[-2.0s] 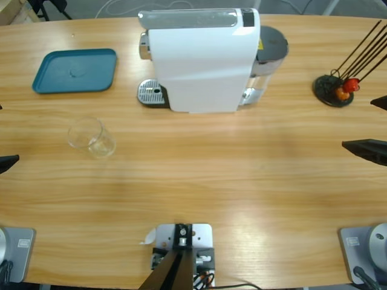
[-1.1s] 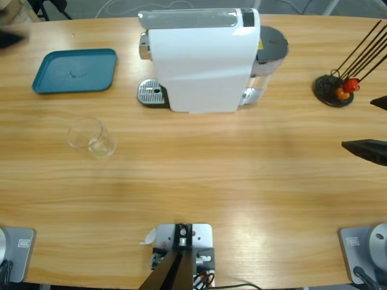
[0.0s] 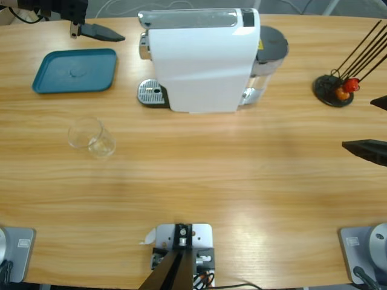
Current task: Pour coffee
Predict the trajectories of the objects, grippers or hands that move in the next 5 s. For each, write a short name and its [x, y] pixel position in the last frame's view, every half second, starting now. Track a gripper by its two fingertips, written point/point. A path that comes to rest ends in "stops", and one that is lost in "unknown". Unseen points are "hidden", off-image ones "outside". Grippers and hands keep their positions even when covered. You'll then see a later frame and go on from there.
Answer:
silver coffee machine lid: [188, 19] [188, 19] [188, 19] [189, 18] [216, 10] [234, 5] stops
robot's left gripper: [111, 33]/outside [118, 20]/outside [131, 10]/[131, 9] [134, 12]/[134, 12] outside outside/[126, 6] [50, 80]/[73, 124] [35, 82]/[63, 120] [38, 70]/[68, 104] stops
robot's right gripper: [365, 147]/outside [365, 147]/outside [365, 147]/outside [365, 145]/outside [365, 143]/outside [386, 87]/outside [359, 86]/outside [351, 89]/[380, 94] [349, 90]/[372, 94] [352, 89]/[368, 91] [358, 87]/[358, 87]

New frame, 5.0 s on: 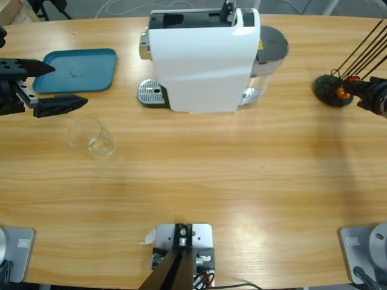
red coffee capsule: [353, 83] [352, 83] [358, 73] hidden hidden [308, 17] [254, 16] [199, 14] [169, 14] hidden hidden
robot's left gripper: [41, 71]/[71, 104] [45, 82]/[74, 114] [40, 92]/[68, 124] [41, 93]/[69, 125] [42, 93]/[69, 125] [40, 78]/[68, 117] [35, 54]/[65, 94] [50, 62]/[78, 100] [53, 65]/[81, 101] [55, 66]/[82, 101] [37, 56]/[66, 93]
robot's right gripper: [358, 87]/[358, 87] [355, 88]/[355, 88] [363, 79]/[363, 79] [385, 58]/[385, 58] outside [277, 32]/[277, 32] [137, 10]/[137, 10] [174, 8]/[174, 8] [171, 33]/outside [173, 8]/[173, 8] [277, 4]/[277, 4]

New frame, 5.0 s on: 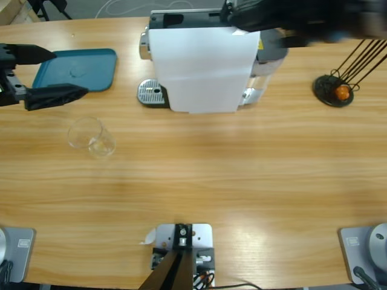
silver coffee machine lid: [234, 5] [234, 5] [231, 5] [216, 6] [186, 13] [188, 18] stops
robot's left gripper: [39, 57]/[68, 93] [19, 51]/[50, 90] [2, 55]/[35, 94] [2, 56]/[36, 95] outside/[32, 91] outside/[31, 93] [6, 103]/[32, 129] [47, 142]/[74, 166] [54, 135]/[86, 157] [65, 128]/[98, 148] [67, 131]/[99, 148]
robot's right gripper: [256, 11]/[256, 11] outside outside outside [154, 0]/[154, 0] [134, 18]/[183, 16] outside [327, 73]/[375, 34] [333, 98]/[379, 60] [333, 103]/[378, 66] [330, 106]/[374, 70]

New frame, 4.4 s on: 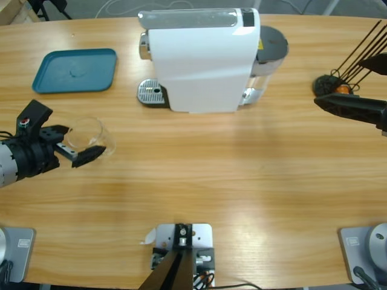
clear glass cup: [92, 138] [90, 137] [89, 137] [85, 135] [81, 129] [89, 113] [114, 90] [126, 75] [134, 80] [138, 80] [143, 79]
robot's left gripper: [62, 132]/[95, 152] [68, 129]/[101, 146] [66, 127]/[100, 140] [69, 132]/[86, 138] [76, 134]/[76, 134] [76, 89]/[76, 89] [112, 81]/[112, 81] [122, 72]/[122, 72] [132, 75]/[132, 75] [135, 70]/[135, 70] [142, 74]/[142, 74]
robot's right gripper: [333, 102]/[378, 65] [331, 104]/[376, 67] [332, 115]/[376, 79] [335, 112]/[379, 75] [335, 112]/[379, 76] [347, 116]/outside [350, 122]/outside [349, 119]/outside [349, 117]/outside stops

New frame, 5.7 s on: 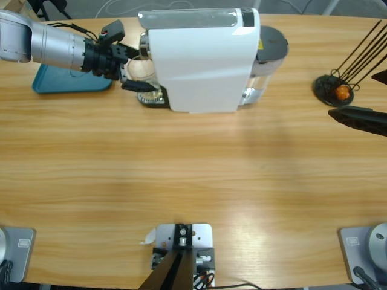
robot's left gripper: [139, 56]/[145, 87] [131, 61]/[136, 89] [70, 80]/[84, 111] [52, 86]/[74, 109] [64, 88]/[86, 111] [66, 88]/[88, 110] [66, 88]/[88, 110] [66, 87]/[88, 110] [66, 89]/[88, 112] [68, 90]/[89, 115] [40, 92]/[61, 123]
robot's right gripper: [347, 115]/outside [352, 113]/outside outside outside outside outside [257, 1]/[257, 1] outside outside outside outside

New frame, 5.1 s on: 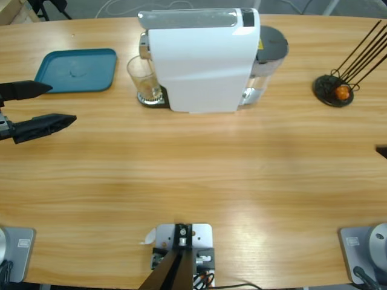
robot's left gripper: [36, 90]/[57, 123] [36, 97]/[54, 132] [36, 97]/[53, 131] [32, 94]/[52, 125] [30, 93]/[51, 124] [30, 93]/[51, 125] [32, 93]/[53, 126] [38, 96]/[58, 128] stops
robot's right gripper: outside [343, 130]/[374, 96] [342, 131]/[371, 96] [339, 134]/[368, 97] [339, 134]/[367, 97] [337, 135]/[365, 99] stops

